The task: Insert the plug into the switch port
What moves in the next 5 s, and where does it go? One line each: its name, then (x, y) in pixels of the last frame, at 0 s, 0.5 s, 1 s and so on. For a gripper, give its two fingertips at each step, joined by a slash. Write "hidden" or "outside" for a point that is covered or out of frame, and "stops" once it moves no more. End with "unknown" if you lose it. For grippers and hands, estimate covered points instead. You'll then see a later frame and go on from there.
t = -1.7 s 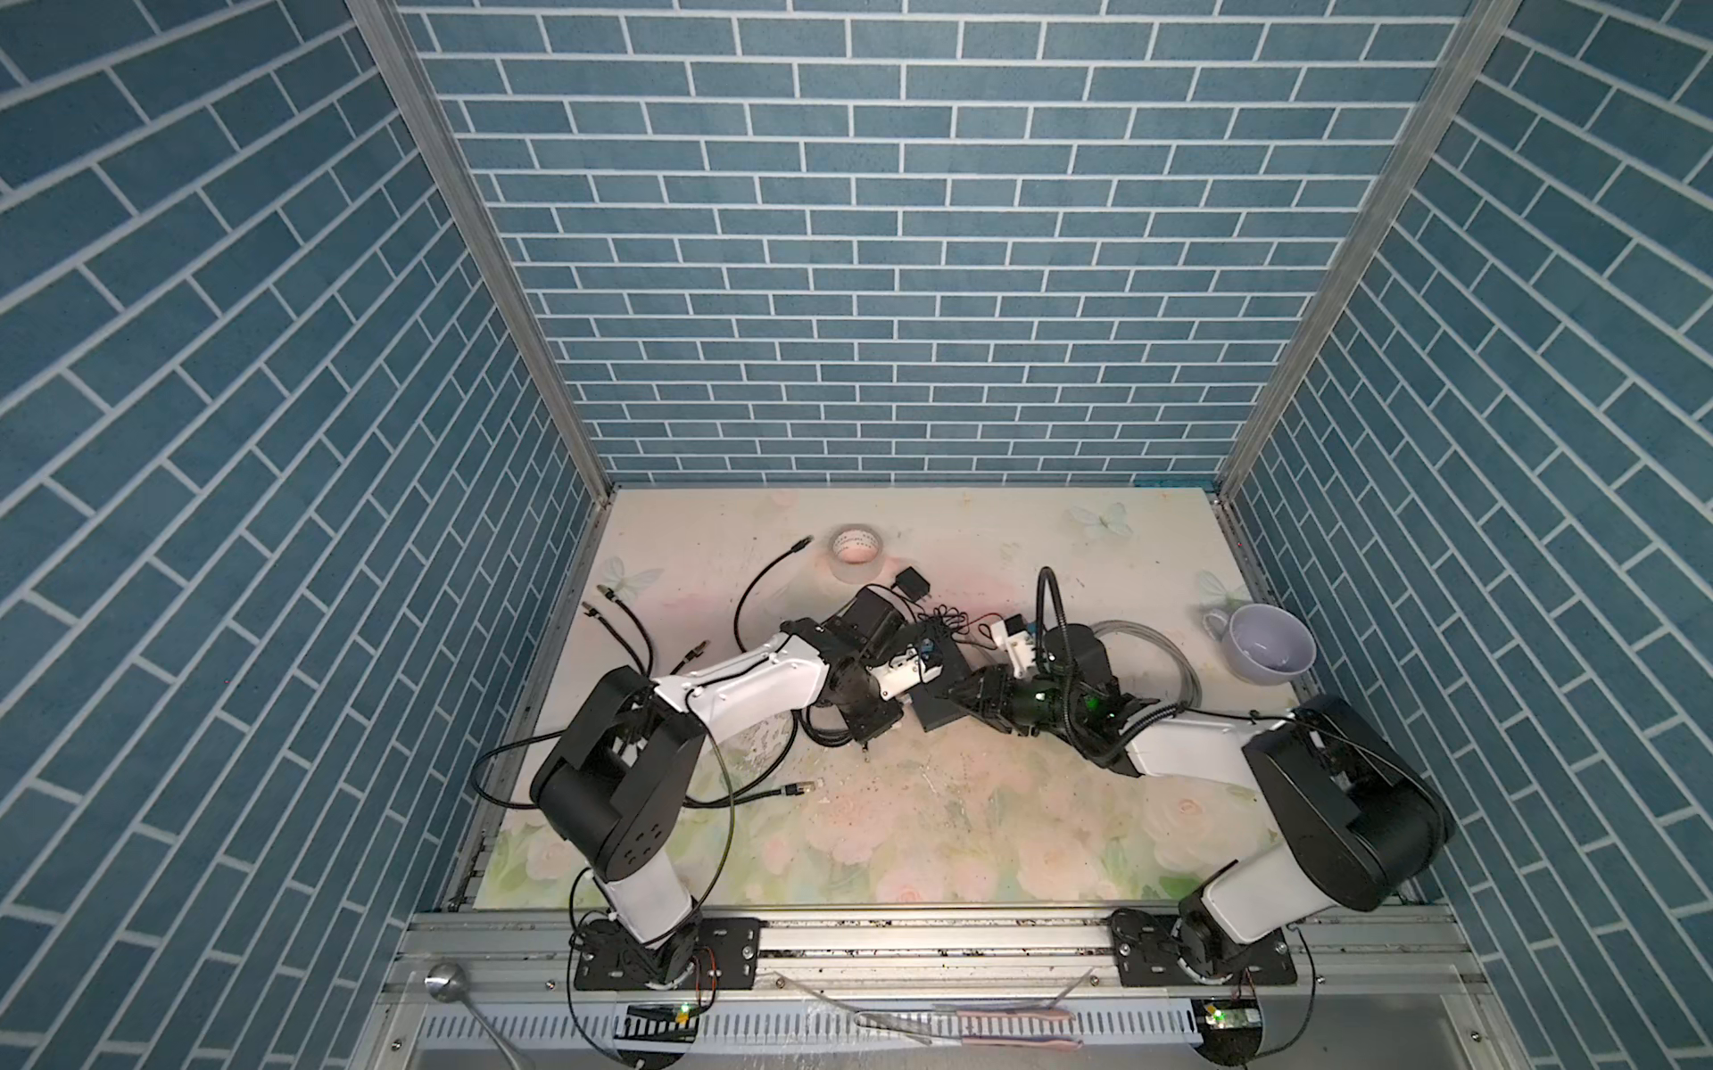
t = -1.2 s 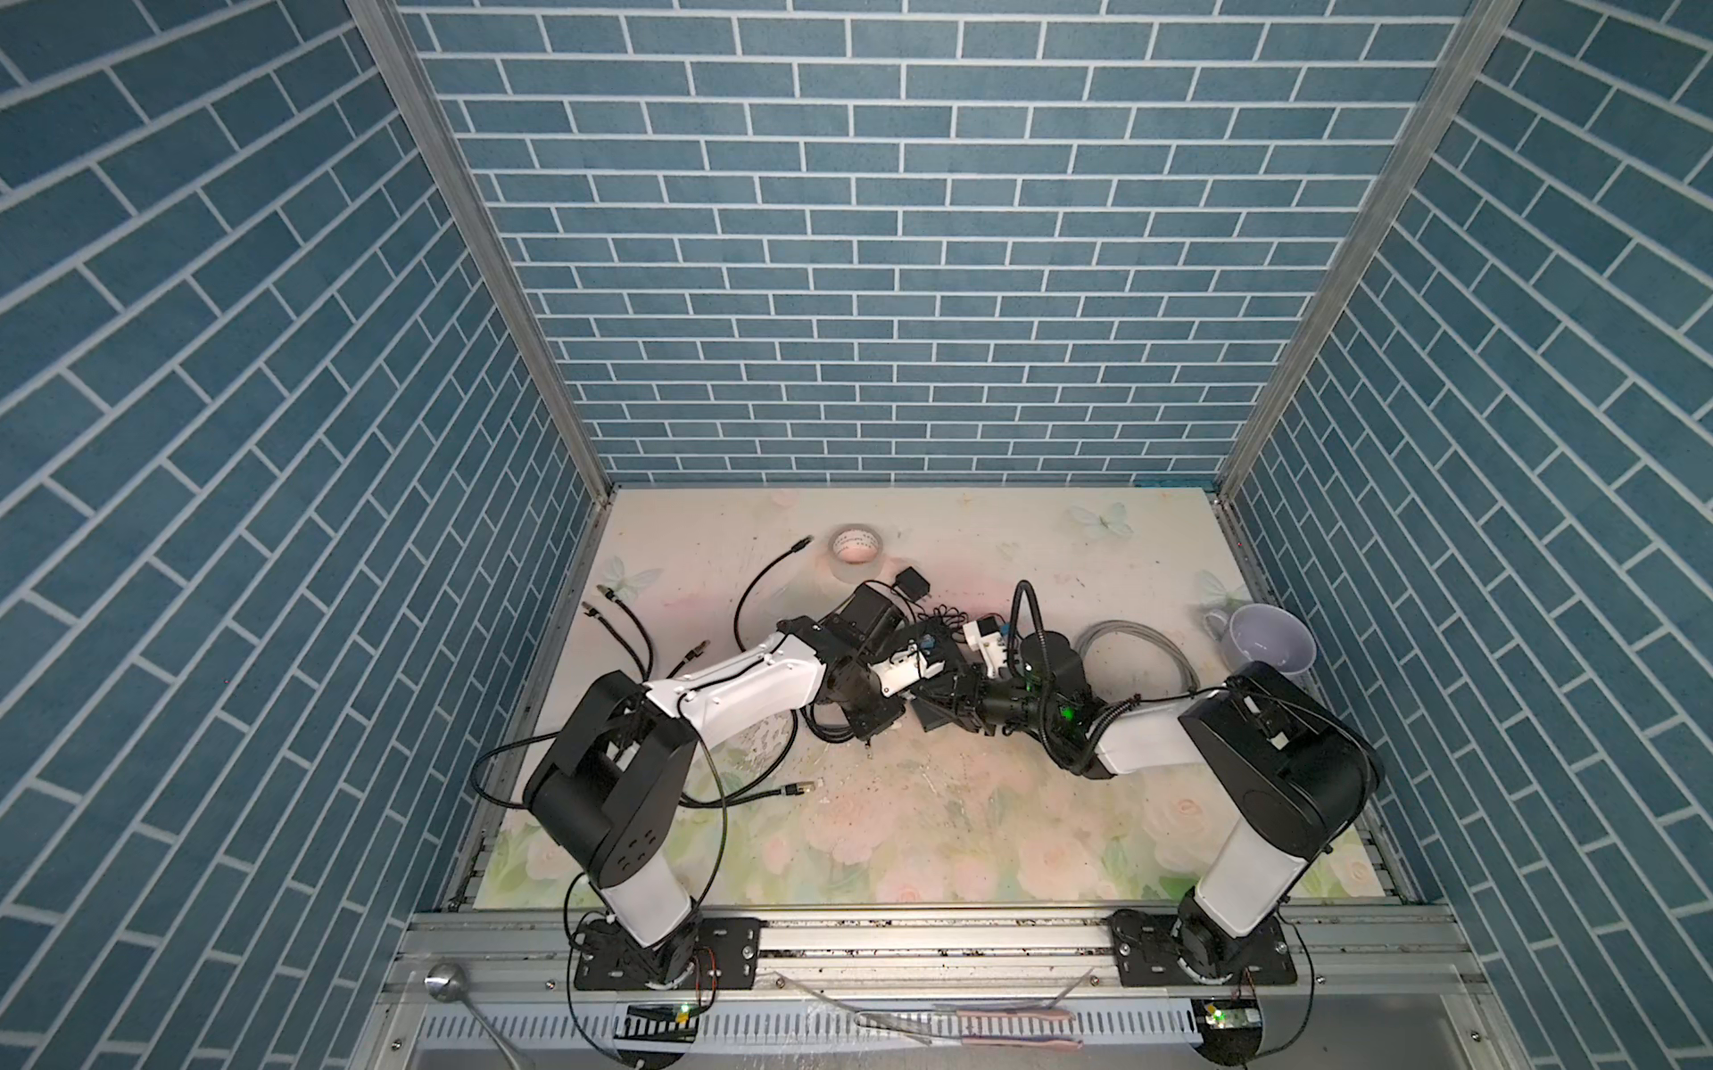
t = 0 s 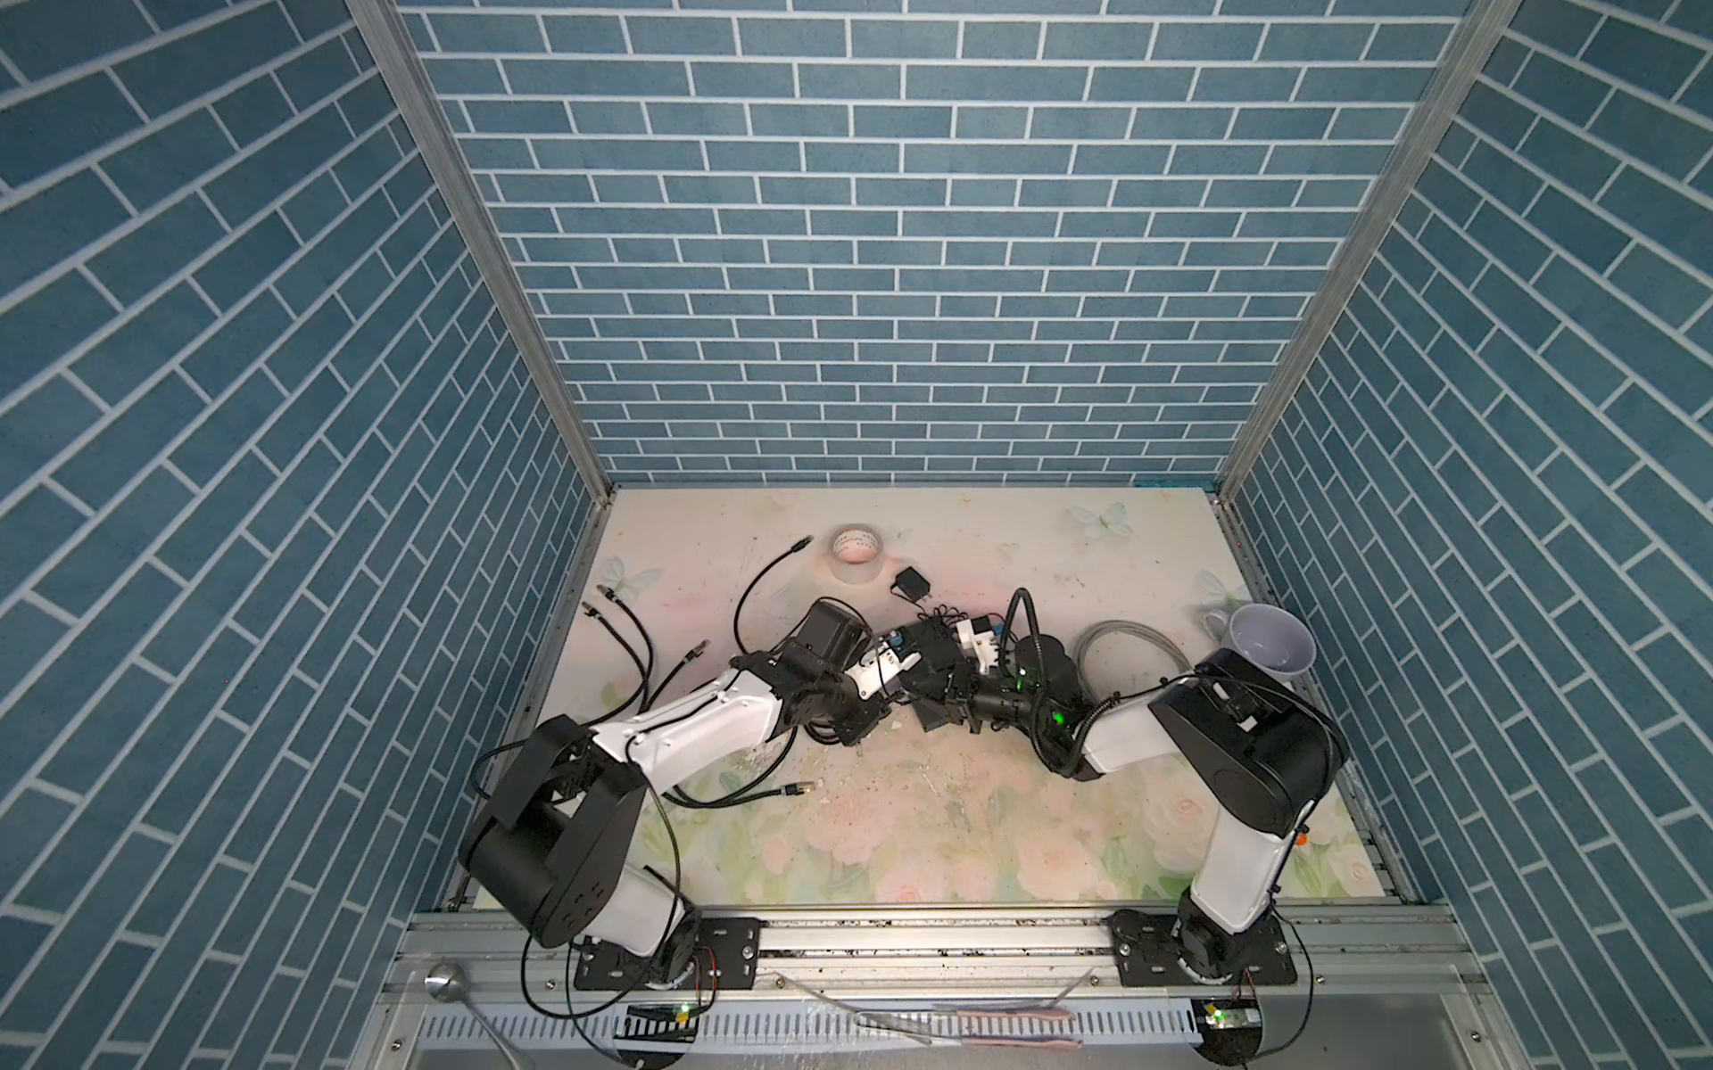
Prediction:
short coiled black cable: (835, 714) (832, 712) (828, 710) (827, 709) (834, 715) (840, 732) (847, 741) (859, 739) stops
robot's left gripper: (879, 699)/(889, 713) (886, 694)/(897, 705) (895, 686)/(904, 695) (897, 687)/(906, 696) (903, 694)/(906, 697) (893, 728)/(896, 732) (904, 733)/(907, 737) stops
robot's right gripper: (906, 685)/(906, 686) (913, 681)/(914, 683) (914, 681)/(914, 683) (915, 680)/(916, 682) (914, 679)/(914, 681) (945, 666)/(952, 681) (971, 674)/(990, 685) (968, 686)/(992, 693) (967, 694)/(991, 698) (965, 697)/(987, 701) (969, 708)/(991, 706)

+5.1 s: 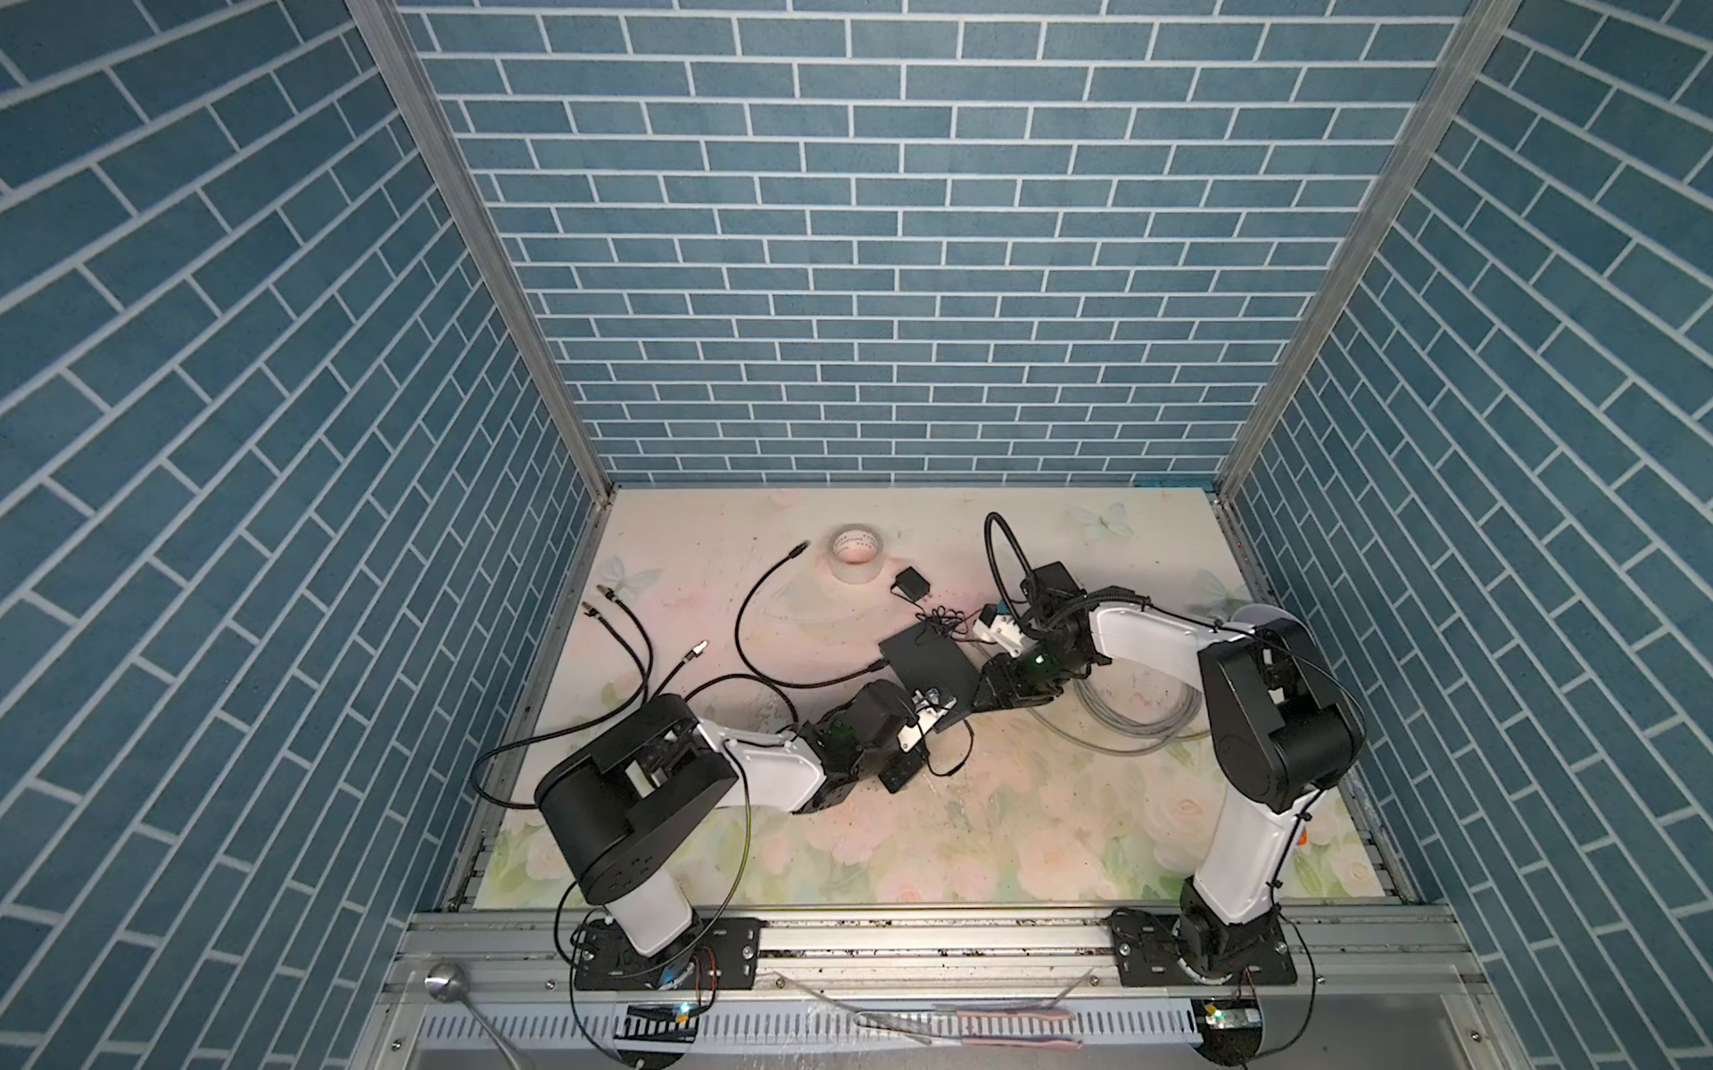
robot's left gripper: (920, 733)/(923, 738) (922, 734)/(925, 738) (922, 734)/(925, 738) (921, 733)/(925, 737) (919, 732)/(923, 736) (912, 733)/(916, 736) (918, 726)/(921, 730) (916, 722)/(920, 725) (913, 718)/(917, 721) (905, 715)/(914, 721) (878, 708)/(900, 720)
robot's right gripper: (971, 708)/(994, 707) (976, 683)/(1002, 677) (960, 684)/(981, 679) (960, 686)/(978, 680) (956, 683)/(973, 678) (952, 690)/(969, 687) (952, 685)/(969, 681) (946, 680)/(962, 676) (943, 678)/(959, 674) (943, 683)/(960, 680) (958, 710)/(980, 712)

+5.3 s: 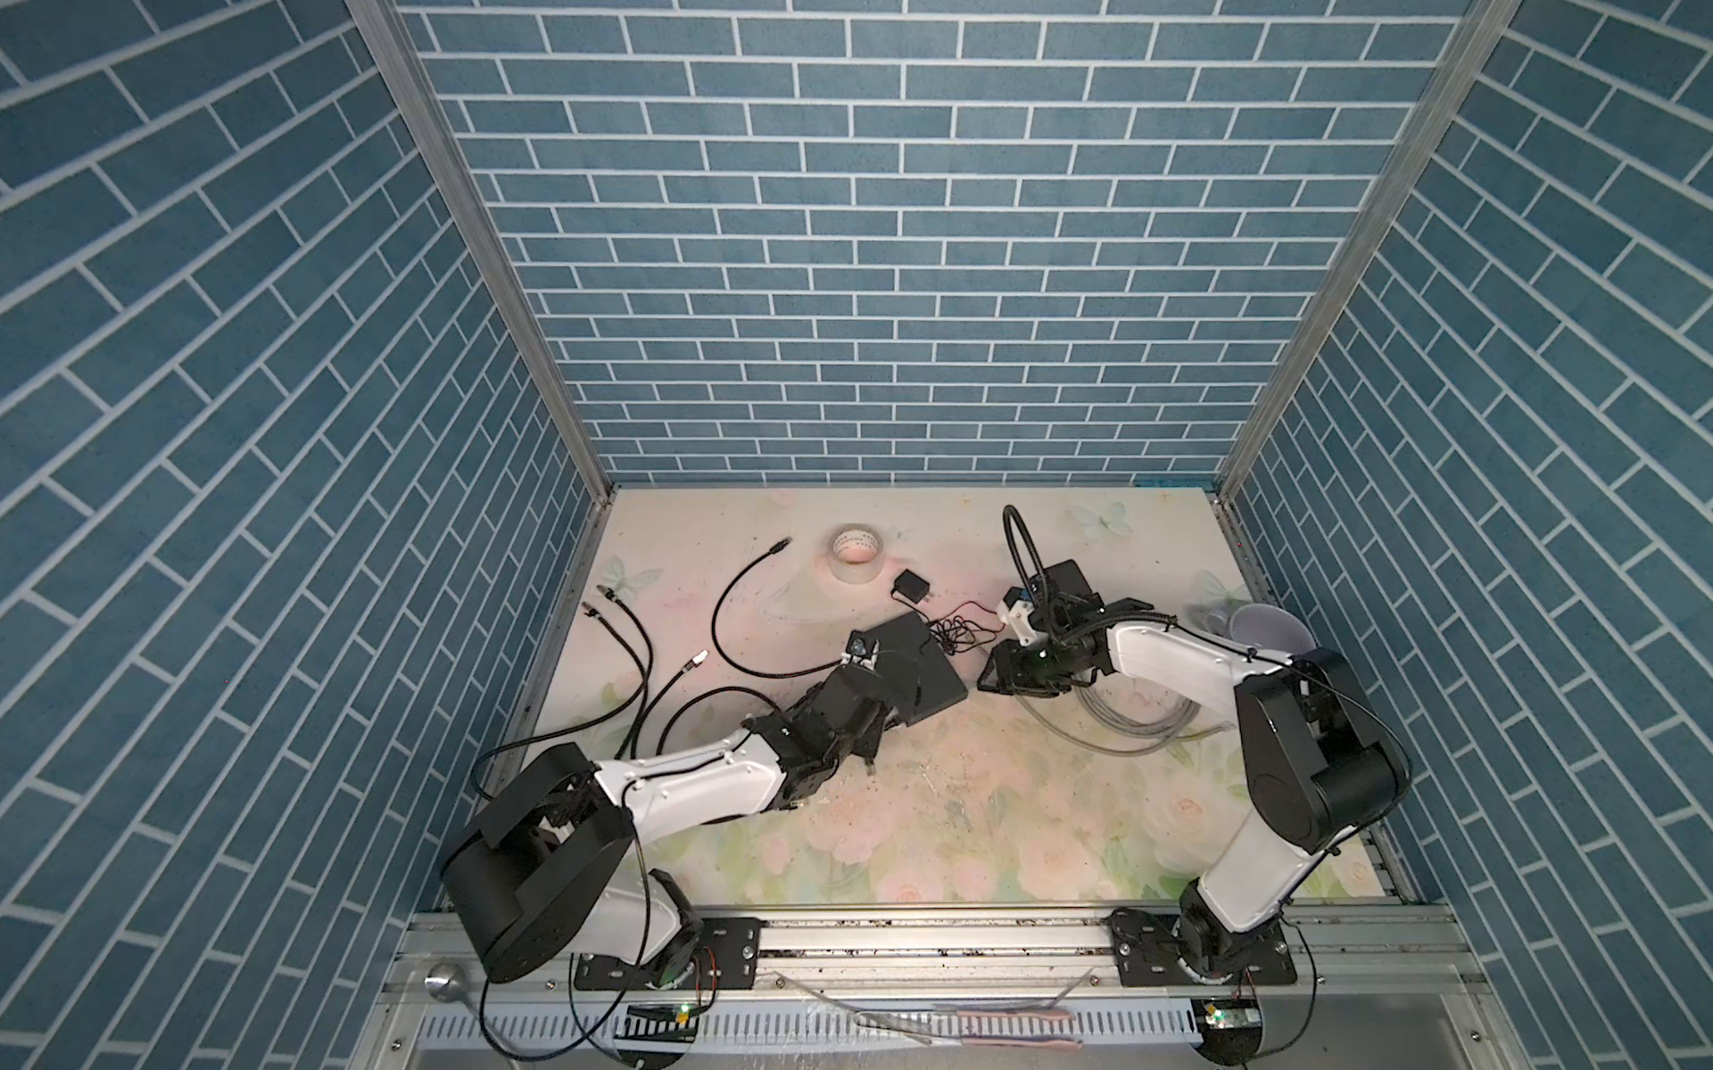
gray coiled ethernet cable: (1127, 687) (1130, 687) (1133, 701) (1119, 721) (1085, 740) (1070, 746) (1056, 755) (1042, 766) (1033, 773) stops
robot's left gripper: (846, 694)/(879, 704) (819, 648)/(854, 649) (832, 644)/(866, 646) (894, 638)/(921, 639) (921, 676)/(947, 676) (918, 674)/(942, 671) (934, 667)/(938, 667) (930, 699)/(933, 700) (943, 697)/(946, 698) stops
robot's right gripper: (978, 686)/(1002, 689) (993, 685)/(1011, 683) (1028, 686)/(1031, 685) (1001, 676)/(1003, 676) (955, 702)/(956, 702) (940, 696)/(940, 696) (933, 697)/(934, 697) (967, 683)/(985, 688) (955, 665)/(973, 674) (960, 645)/(976, 655) (949, 653)/(957, 658)

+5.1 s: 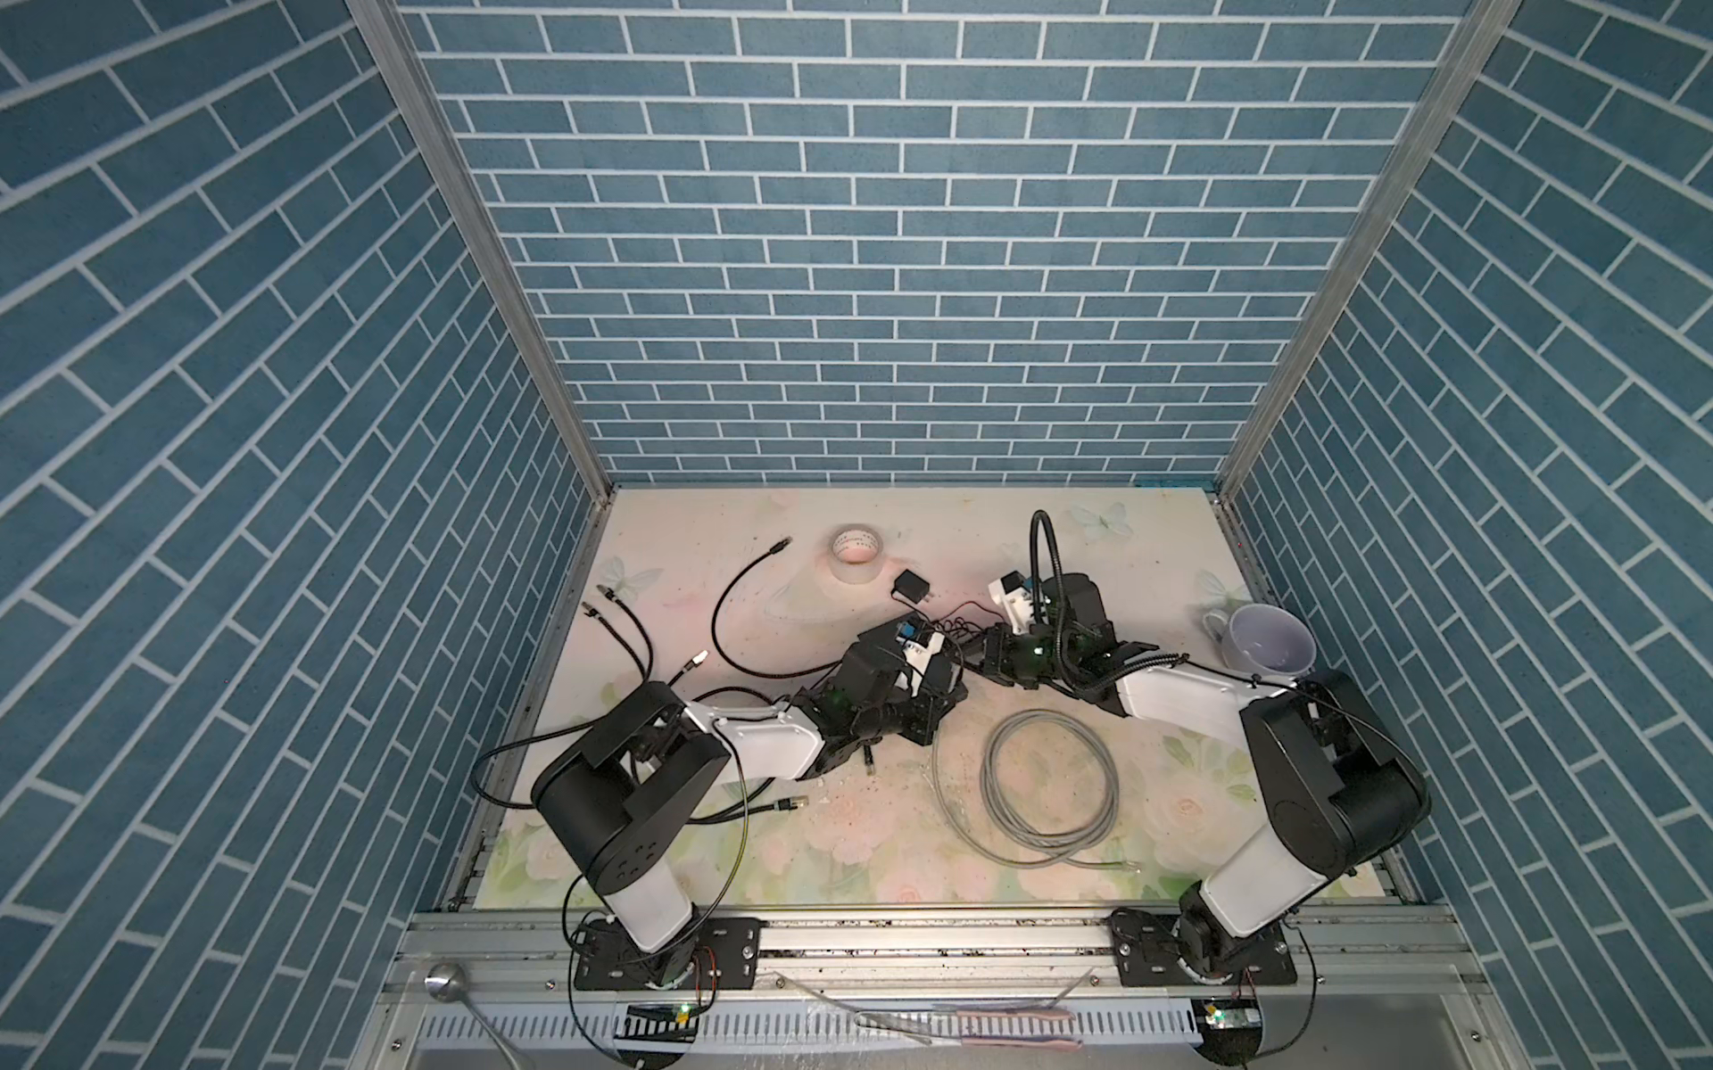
robot's right gripper: (950, 655)/(955, 658) (954, 654)/(956, 655) (953, 655)/(955, 656) (983, 631)/(996, 642) (981, 634)/(989, 642) (960, 652)/(970, 662) (951, 657)/(953, 659) stops

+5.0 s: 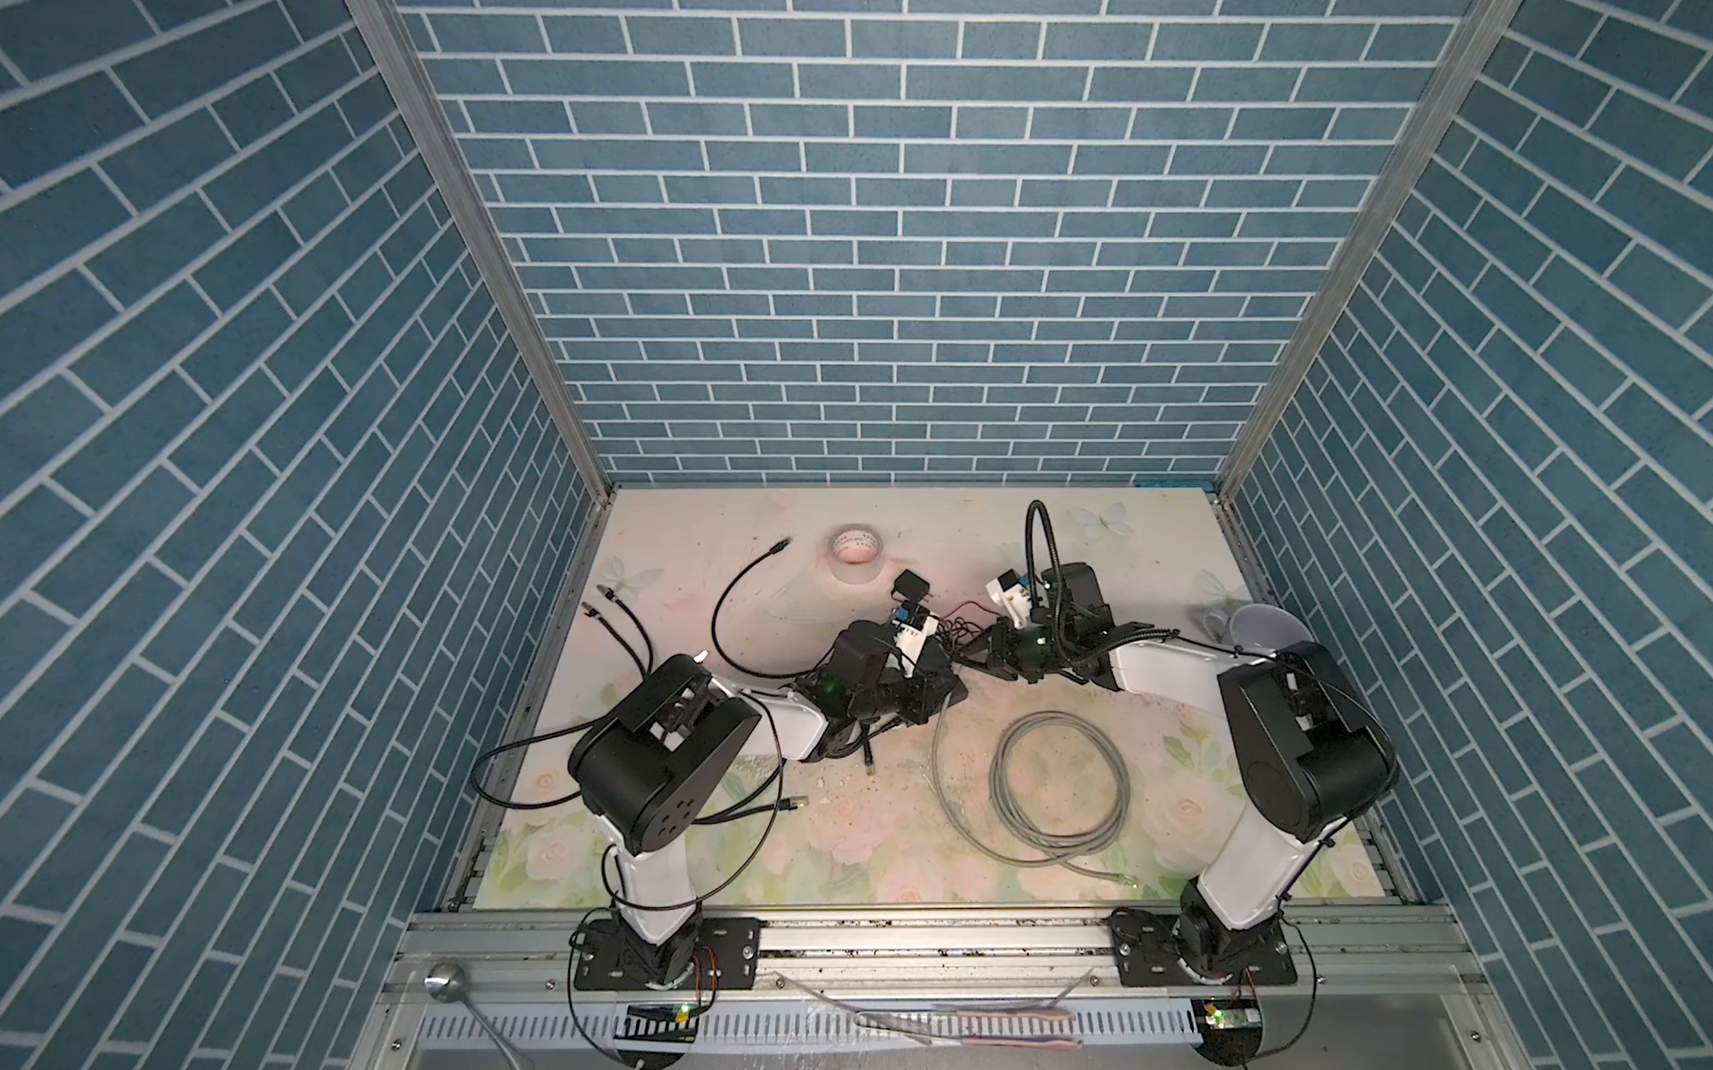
gray coiled ethernet cable: (1049, 784) (1049, 784) (1048, 784) (1020, 791) (981, 806) (969, 813) (969, 813) (970, 809) (974, 797) (978, 786) (981, 784)
robot's left gripper: (948, 677)/(958, 681) (954, 676)/(958, 678) (950, 679)/(951, 680) (904, 686)/(906, 686) (871, 704)/(872, 705) stops
robot's right gripper: (954, 658)/(956, 659) (954, 657)/(956, 658) (952, 656)/(957, 660) (952, 657)/(973, 668) (952, 663)/(978, 674) (971, 679)/(1003, 684) (995, 744)/(1051, 732) (1008, 757)/(1063, 738) (1008, 690)/(1062, 677) (984, 663)/(1036, 655) (934, 667)/(977, 663)

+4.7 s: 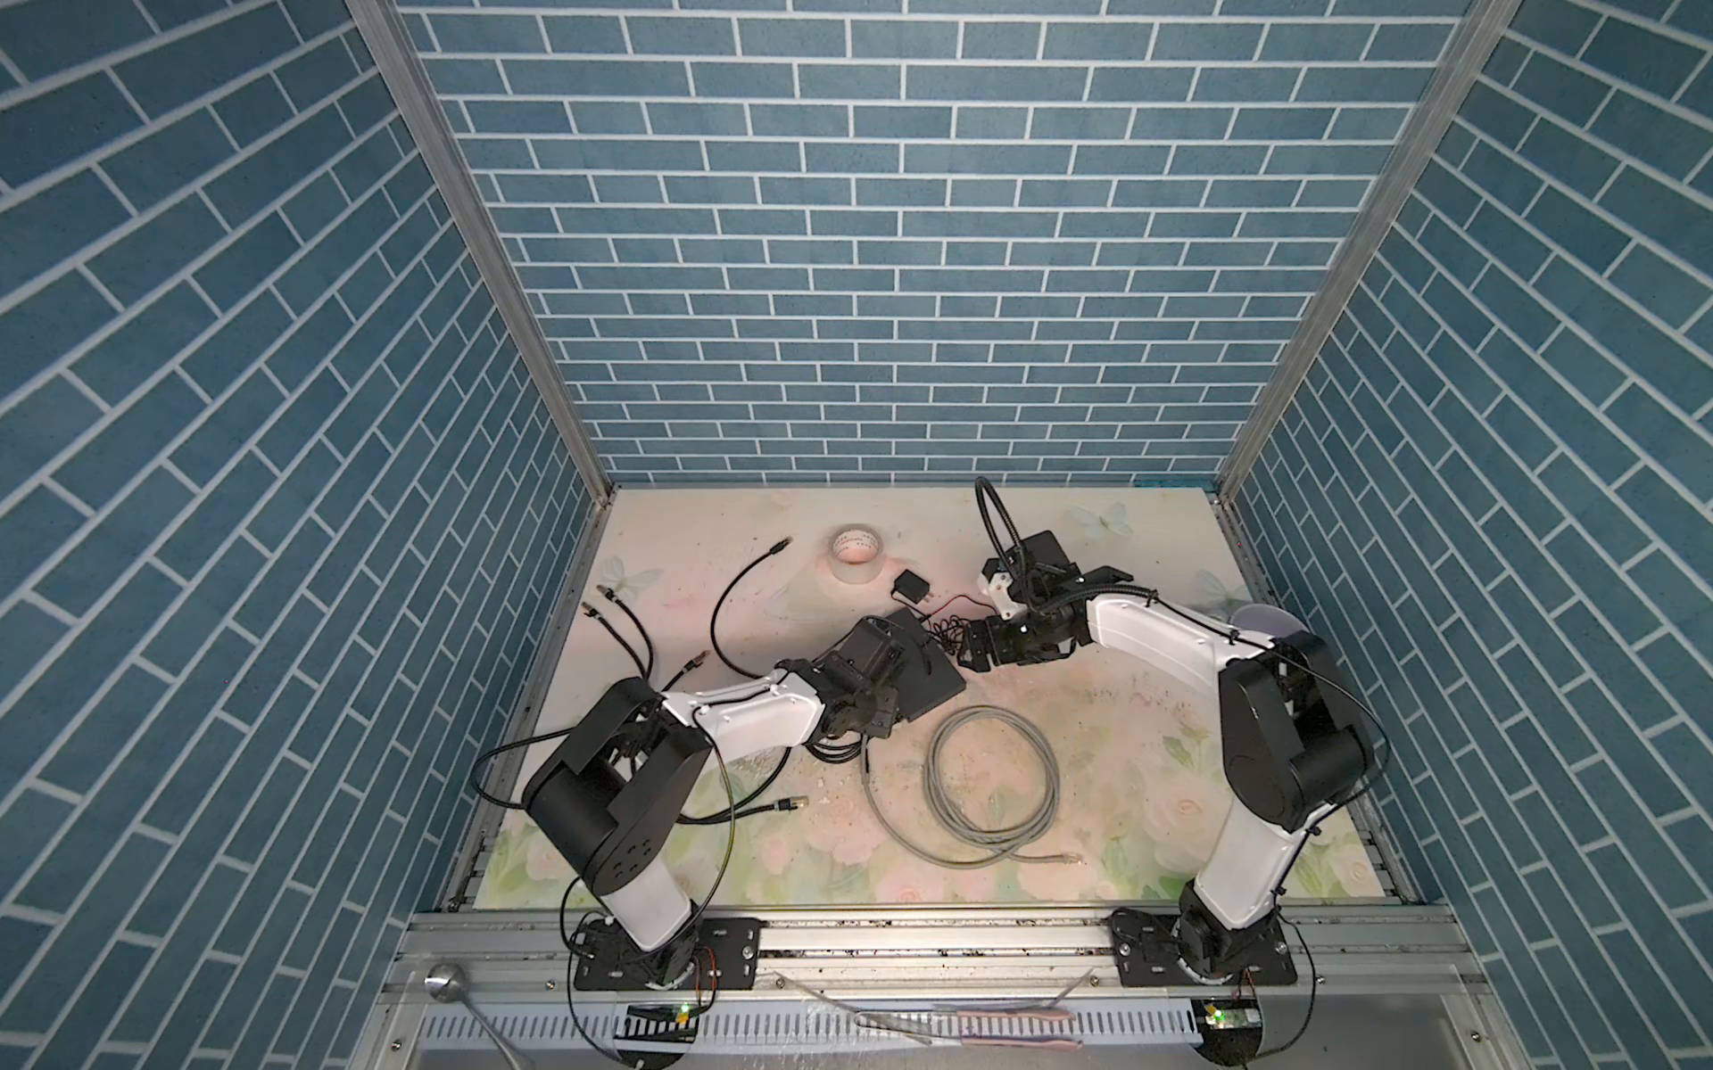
black network switch: (913, 663) (922, 657) (947, 640) (951, 637) (950, 637) (947, 637) (945, 637) (945, 637) (944, 635) stops
curved black cable: (757, 623) (762, 623) (782, 604) stops
short coiled black cable: (840, 728) (847, 719) (868, 693) (868, 687) (867, 687) (865, 685) (862, 685) (862, 685) (863, 684) stops
robot's left gripper: (874, 706)/(876, 707) (887, 702)/(889, 702) (923, 671)/(925, 672) (916, 676)/(918, 677) (918, 678)/(920, 679) (916, 680)/(918, 681) (910, 682)/(911, 684) (913, 684)/(915, 685) (916, 684)/(918, 686) (917, 678)/(919, 680) (921, 665)/(923, 667)
robot's right gripper: (959, 660)/(1006, 655) (933, 669)/(974, 665) (951, 633)/(989, 636) (954, 629)/(990, 631) (952, 636)/(982, 638) (952, 637)/(979, 638) (949, 635)/(976, 637) (948, 634)/(974, 636) (946, 633)/(970, 635) (944, 627)/(968, 629) (944, 617)/(968, 618)

